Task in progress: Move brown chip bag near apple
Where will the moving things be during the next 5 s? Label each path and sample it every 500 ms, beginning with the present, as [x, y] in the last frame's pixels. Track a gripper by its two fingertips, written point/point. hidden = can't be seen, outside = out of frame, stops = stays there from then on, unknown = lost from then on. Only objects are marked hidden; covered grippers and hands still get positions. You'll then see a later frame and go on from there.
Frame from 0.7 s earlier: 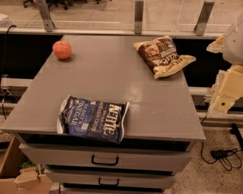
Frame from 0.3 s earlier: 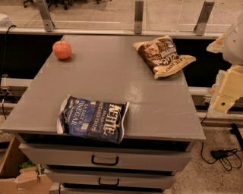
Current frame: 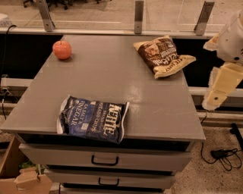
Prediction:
brown chip bag: [162, 57] [162, 57] [162, 57] [162, 57] [162, 57] [162, 58] [160, 59] [158, 61] [159, 60] [155, 59] [137, 58]
robot gripper: [208, 107]/[205, 47] [195, 87]/[200, 37] [181, 74]/[193, 33] [170, 66]/[186, 34] [165, 68]/[180, 39] [162, 69]/[176, 44] [164, 64]/[172, 48] [165, 59]/[168, 52] [167, 55]/[168, 52] [162, 53]/[164, 50] [144, 52]/[145, 49]

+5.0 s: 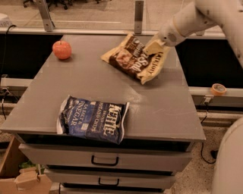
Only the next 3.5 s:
brown chip bag: [137, 58] [121, 51] [110, 47] [102, 45] [98, 46] [96, 47] stops
robot gripper: [144, 52]/[145, 49] [127, 44]/[128, 41] [114, 39]/[115, 37] [105, 38]/[106, 35] [102, 39]/[103, 37] [100, 41]/[103, 37] [99, 44]/[106, 35] [99, 47]/[110, 34]

